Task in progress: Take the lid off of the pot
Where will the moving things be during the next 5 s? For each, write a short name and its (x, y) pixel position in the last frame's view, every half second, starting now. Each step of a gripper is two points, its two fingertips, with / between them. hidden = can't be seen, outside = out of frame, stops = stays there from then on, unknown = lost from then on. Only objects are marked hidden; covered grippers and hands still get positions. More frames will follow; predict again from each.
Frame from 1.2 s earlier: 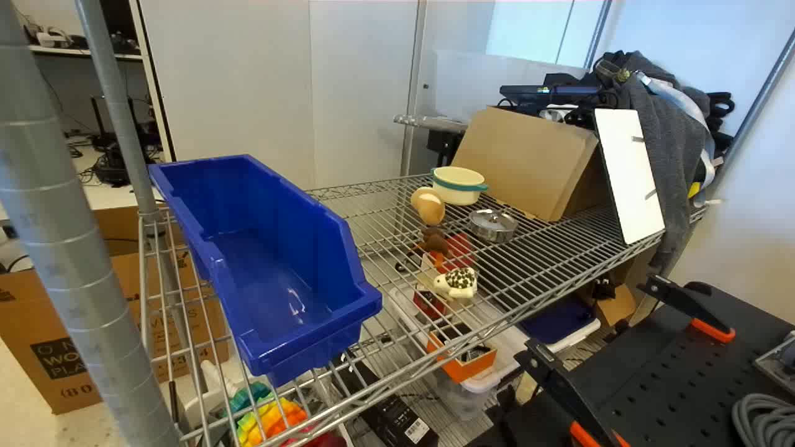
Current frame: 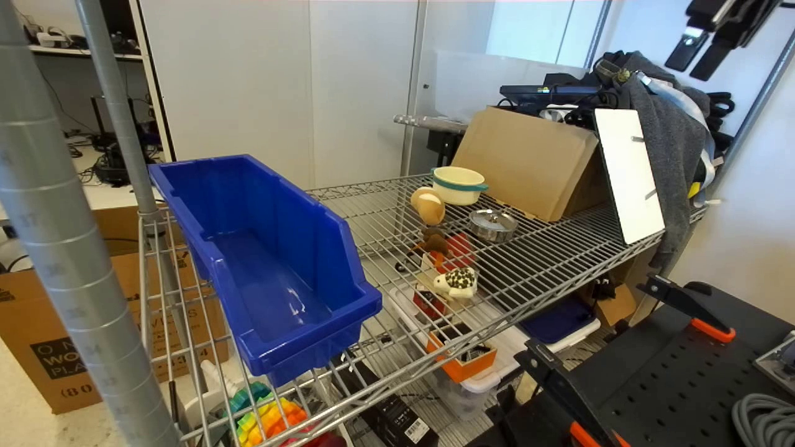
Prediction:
silver pot lid: (493, 220) (493, 220) (493, 220) (493, 220) (493, 220) (493, 220) (492, 219) (505, 202) (541, 231) (530, 251) (518, 263)
gripper: (697, 80)/(675, 72) (610, 126)/(579, 129) (556, 172)/(522, 176) (526, 191)/(490, 195) (515, 205)/(480, 210) (502, 216)/(482, 218) (497, 214)/(489, 216) (509, 197)/(500, 199) (549, 224)/(542, 227) (534, 247)/(527, 251) (519, 261)/(511, 264)

